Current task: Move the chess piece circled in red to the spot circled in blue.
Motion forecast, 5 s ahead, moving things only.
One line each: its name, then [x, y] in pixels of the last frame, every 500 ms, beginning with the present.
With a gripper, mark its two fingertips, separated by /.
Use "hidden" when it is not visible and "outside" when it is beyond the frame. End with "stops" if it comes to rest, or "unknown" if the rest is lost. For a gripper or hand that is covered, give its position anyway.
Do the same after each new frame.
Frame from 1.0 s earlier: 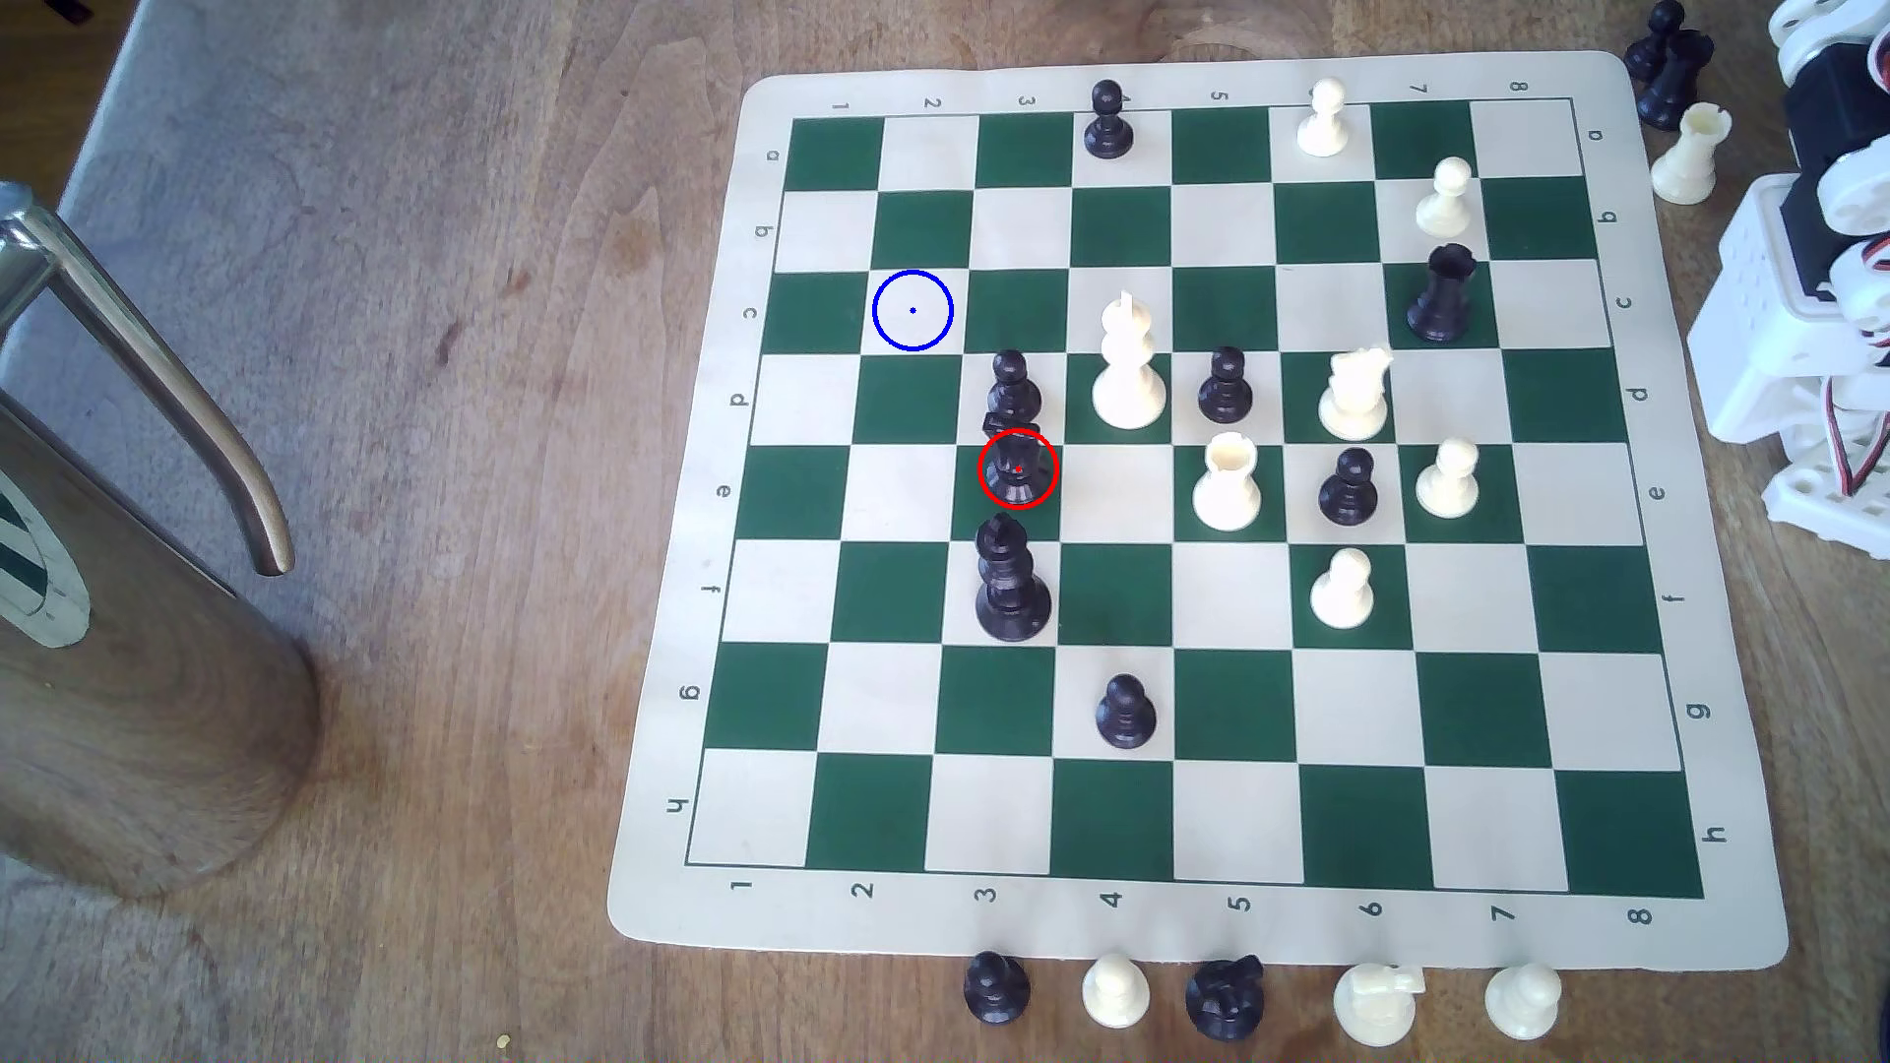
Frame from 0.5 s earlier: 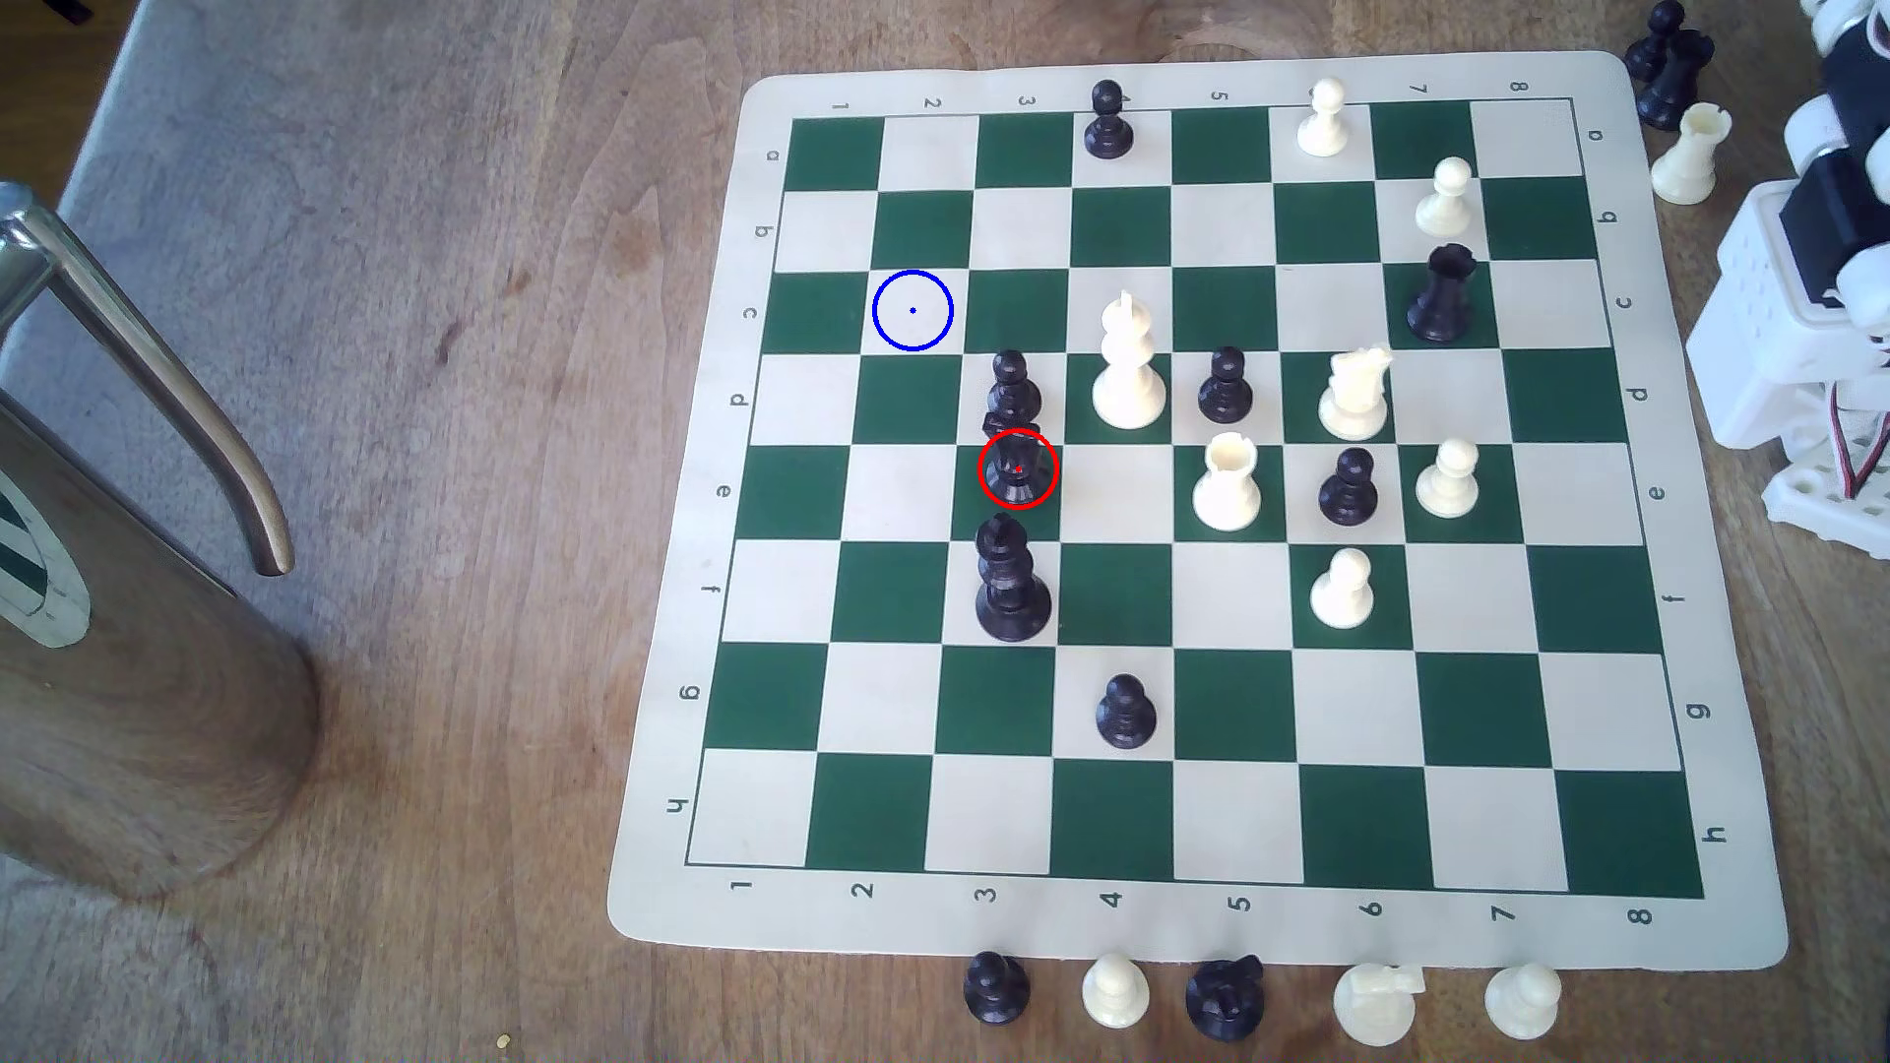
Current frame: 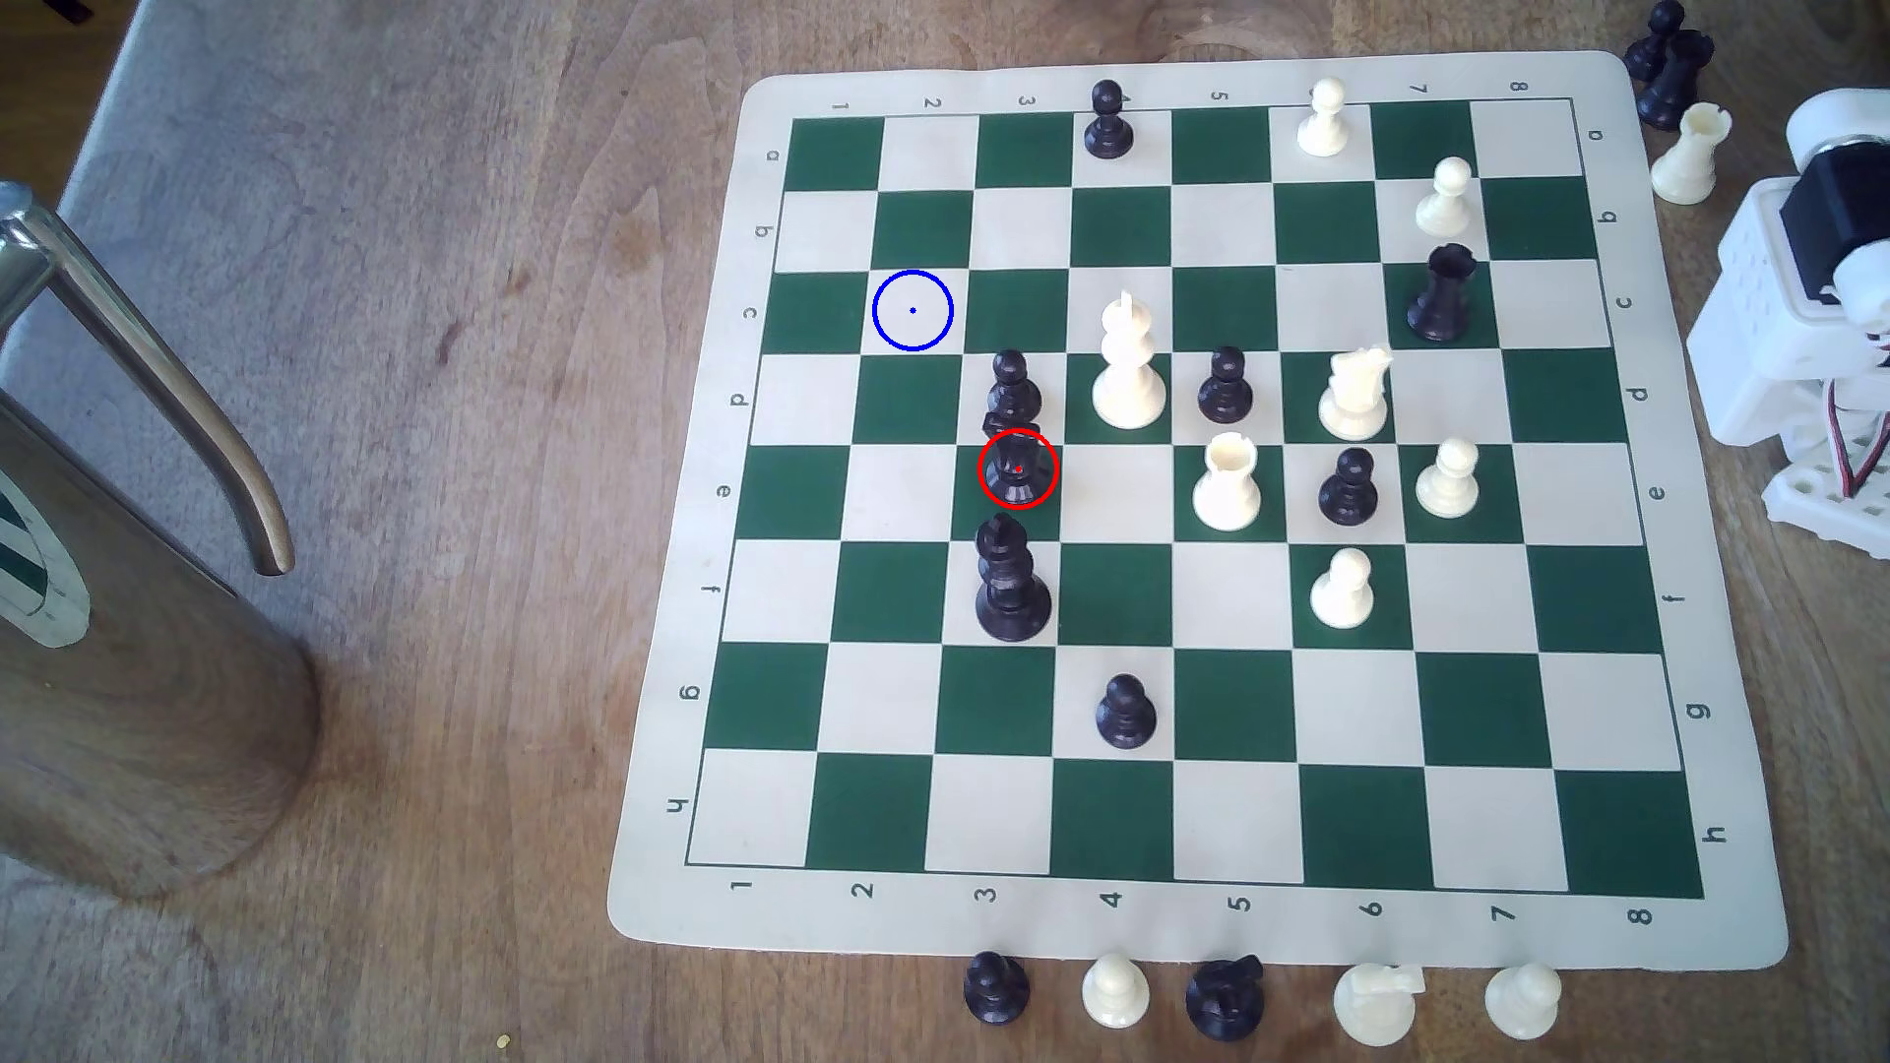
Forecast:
black chess piece: [1016, 467] [1016, 467] [1016, 467] [1016, 467] [1016, 467] [1016, 467] [1019, 461] [997, 393] [907, 258] stops
gripper: outside [1161, 109]/[1158, 71] [1048, 372]/[1066, 316] [1019, 421]/[1034, 384] [1004, 460]/[1019, 418] [999, 488]/[1014, 447] [982, 494]/[985, 486] [968, 427]/[971, 419] [868, 248]/[873, 241] [859, 288]/[863, 281] [869, 275]/[873, 269]

